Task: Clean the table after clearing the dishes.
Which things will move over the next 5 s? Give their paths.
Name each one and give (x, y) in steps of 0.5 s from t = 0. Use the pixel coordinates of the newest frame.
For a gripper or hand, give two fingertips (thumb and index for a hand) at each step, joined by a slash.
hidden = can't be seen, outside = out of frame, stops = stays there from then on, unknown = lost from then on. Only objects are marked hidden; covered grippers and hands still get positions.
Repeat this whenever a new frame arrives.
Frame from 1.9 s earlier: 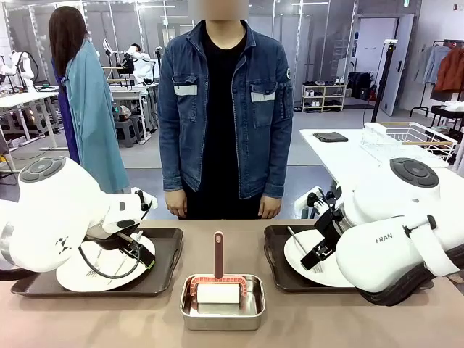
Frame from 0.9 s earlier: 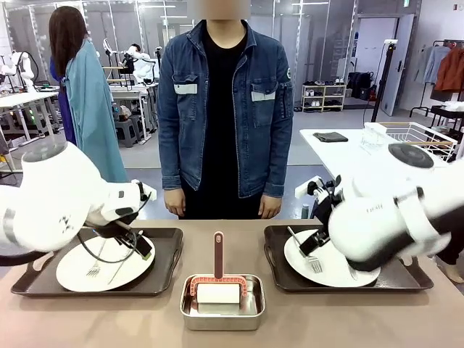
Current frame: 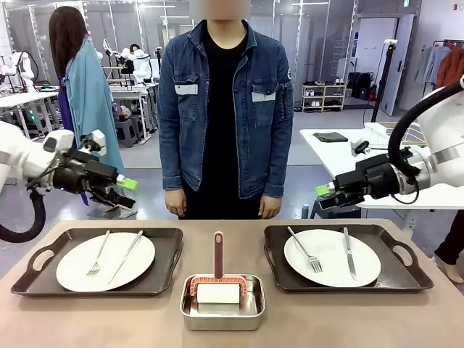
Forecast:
dark brown tray: (347, 258) (347, 258) (347, 258) (347, 258) (347, 258) (347, 258) (347, 258) (347, 258) (345, 257) (342, 248) (327, 209)
white plate: (332, 258) (332, 258) (332, 258) (332, 258) (332, 258) (332, 258) (332, 258) (332, 258) (331, 257) (328, 249) (319, 209)
silver fork: (306, 251) (306, 251) (306, 251) (306, 251) (306, 251) (306, 251) (306, 251) (306, 251) (305, 250) (304, 242) (303, 209)
silver knife: (349, 253) (349, 253) (349, 253) (349, 253) (349, 253) (349, 253) (349, 253) (349, 253) (349, 252) (345, 244) (327, 203)
hand on the left: (186, 210)/(183, 216) (185, 210)/(182, 216) (185, 210)/(182, 217) (185, 210)/(182, 217) (184, 211)/(182, 217) (185, 211)/(182, 217) (199, 209)/(199, 216) (234, 218)/(238, 228) (257, 227)/(255, 244) (274, 227)/(267, 250) (285, 195)/(284, 220)
hand on the right: (259, 214)/(263, 218) (259, 214)/(263, 218) (258, 213)/(262, 218) (258, 213)/(262, 218) (258, 213)/(261, 218) (257, 212)/(261, 218) (281, 205)/(283, 212) (371, 205)/(380, 214) (392, 218)/(401, 233) (384, 223)/(391, 242) (349, 183)/(349, 195)
robot's left gripper: (136, 189)/(134, 204) (125, 185)/(129, 207) (126, 183)/(130, 204) (57, 198)/(66, 221) outside outside outside stops
robot's right gripper: (321, 205)/(317, 192) (325, 203)/(322, 187) (327, 203)/(327, 186) (398, 208)/(400, 188) outside outside outside stops

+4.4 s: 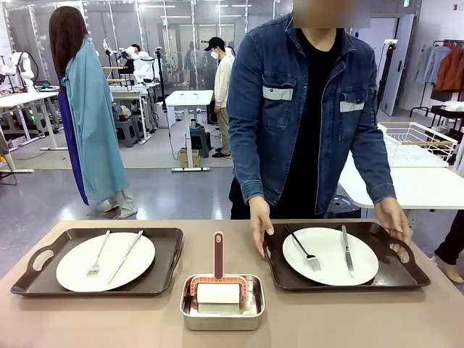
dark brown tray: (344, 256) (330, 217) (320, 180) (326, 156) (335, 155) (343, 153) stops
white plate: (330, 257) (321, 217) (317, 180) (329, 155) (336, 154) (342, 153) stops
silver fork: (304, 249) (303, 215) (306, 183) (324, 158) (332, 157) (339, 155) (342, 154) (342, 154) (342, 154) hidden hidden
silver knife: (348, 252) (331, 211) (319, 174) (328, 152) (333, 151) (338, 150) stops
hand on the left: (272, 233)/(263, 256) (283, 202)/(281, 226) (298, 172)/(302, 195) (326, 149)/(333, 168) (340, 152)/(343, 167) (354, 156)/(354, 165) (349, 155)/(347, 162) (340, 152)/(342, 155) (338, 153)/(343, 153) (345, 130)/(347, 134) outside
hand on the right: (392, 231)/(399, 251) (356, 191)/(358, 205) (325, 155)/(321, 163) (313, 136)/(308, 142) outside outside (331, 130)/(333, 133) outside outside outside outside
robot's right gripper: outside outside outside outside outside (392, 125)/(385, 121) (285, 144)/(284, 158) (252, 173)/(259, 190) (260, 166)/(266, 183) (235, 186)/(244, 201) (212, 215)/(224, 225)

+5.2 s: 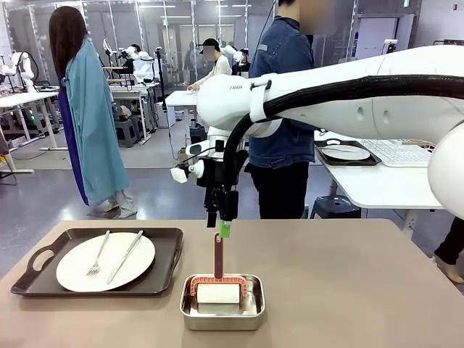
silver knife: (340, 150) (340, 150) (340, 150) hidden hidden hidden hidden hidden hidden (348, 105) (345, 109)
pink lint roller: (218, 277) (218, 277) (218, 277) (218, 277) (218, 277) (220, 276) (226, 266) (252, 259) (278, 252) (298, 246) (297, 246)
dark grey cloth: hidden hidden hidden hidden hidden hidden hidden hidden hidden (352, 104) (345, 111)
hand on the right: outside outside outside outside outside outside outside outside outside (345, 97)/(349, 102) (338, 104)/(344, 108)
robot's right gripper: (211, 226)/(222, 236) (212, 235)/(219, 246) (218, 237)/(224, 250) (219, 244)/(224, 256) (216, 259)/(218, 263) (218, 259)/(220, 263) (224, 252)/(225, 254) (267, 213)/(265, 215) (307, 229)/(302, 228) (316, 234)/(310, 233) (315, 235)/(309, 234)

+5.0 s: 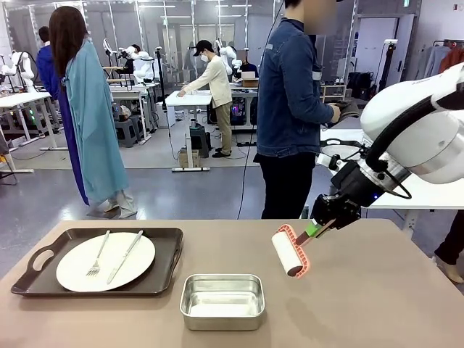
white plate: (345, 152) (345, 152) (346, 150) (346, 148) (347, 147) (347, 145) (348, 143) (344, 129) (349, 129) (347, 128) (349, 123)
silver knife: (345, 109) hidden hidden hidden hidden hidden (378, 130) stops
pink lint roller: (297, 246) (293, 260) (311, 260) (330, 261) (348, 261) (367, 261) (385, 261) (385, 261) (400, 220) (403, 215) (403, 215)
dark grey cloth: (345, 111) (336, 102) (337, 106) (338, 109) (340, 113) (341, 116) (342, 120) (348, 125) (345, 119) (347, 119) (352, 112)
hand on the left: (338, 109)/(339, 114) (354, 116)/(355, 122) (352, 120)/(353, 126) (351, 124)/(352, 130) (349, 128)/(351, 134) (347, 132)/(350, 139) (346, 136)/(349, 143) (341, 123)/(344, 130) (342, 124)/(344, 131) (341, 121)/(344, 130) (346, 115)/(348, 123)
hand on the right: (338, 104)/(344, 108) outside outside outside outside outside (335, 115)/(340, 118) outside (334, 117)/(341, 118) outside outside
robot's right gripper: (315, 235)/(309, 234) (308, 249)/(303, 246) (315, 253)/(310, 249) (358, 250)/(351, 248) (397, 249)/(389, 247) (397, 249)/(389, 247) (397, 249)/(389, 247) (398, 246)/(391, 244) (412, 205)/(404, 204) (415, 200)/(407, 199) (415, 200)/(408, 199)

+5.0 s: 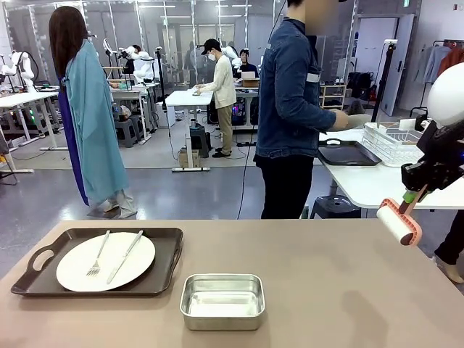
white plate: (349, 123) (383, 125) (417, 126) (423, 128) (421, 129) (415, 133) (411, 135) stops
pink lint roller: (403, 215) (372, 193) (340, 171) (294, 183) (243, 203) (220, 217) (213, 244) (216, 268) (223, 270) (224, 273) (224, 276)
dark grey cloth: (352, 112) (342, 113) (332, 114) (329, 122) (328, 132) (328, 136) (328, 136) (328, 136) (328, 136) hidden hidden
hand on the left: (346, 115)/(348, 123) (380, 113)/(385, 120) (415, 110)/(422, 118) (400, 120)/(404, 128) (372, 133)/(371, 142) (323, 161)/(327, 167) (290, 177)/(298, 181) (299, 174)/(307, 176) (294, 176)/(301, 178) (250, 179)/(252, 183) (207, 183)/(204, 188)
hand on the right: outside outside outside outside outside (319, 136)/(324, 136) (318, 135)/(323, 134) outside outside outside (278, 180)/(281, 184)
robot's right gripper: (415, 200)/(408, 199) (415, 200)/(408, 200) (373, 163)/(367, 165) (256, 168)/(254, 173) (225, 193)/(224, 198) (225, 193)/(224, 199) (214, 225)/(212, 230) (216, 250)/(215, 255) (222, 255)/(221, 259) (224, 246)/(221, 260) (221, 241)/(218, 257)

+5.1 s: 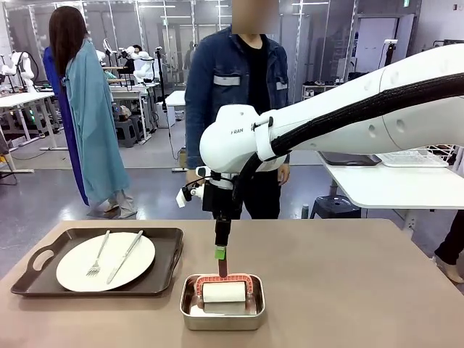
hand on the left: (198, 183)/(194, 189) (200, 184)/(197, 190) (208, 186)/(205, 192) (203, 195)/(200, 201) (197, 201)/(194, 207) (195, 203)/(192, 209) (193, 205)/(191, 211) (196, 205)/(194, 211) (202, 204)/(199, 210) (181, 203)/(176, 210) (105, 205)/(94, 210)
hand on the right: (278, 180)/(281, 184) (275, 190)/(278, 196) (289, 201)/(291, 208) (282, 205)/(284, 211) (272, 206)/(275, 212) (270, 207)/(272, 213) (269, 208)/(271, 215) (272, 210)/(275, 217) (278, 212)/(281, 218) (273, 213)/(275, 219) (234, 208)/(231, 216)
robot's right gripper: (221, 241)/(218, 257) (226, 240)/(222, 256) (223, 239)/(220, 255) (225, 234)/(220, 249) (256, 188)/(245, 184) (333, 209)/(331, 188) (384, 265)/(391, 251) outside outside outside outside

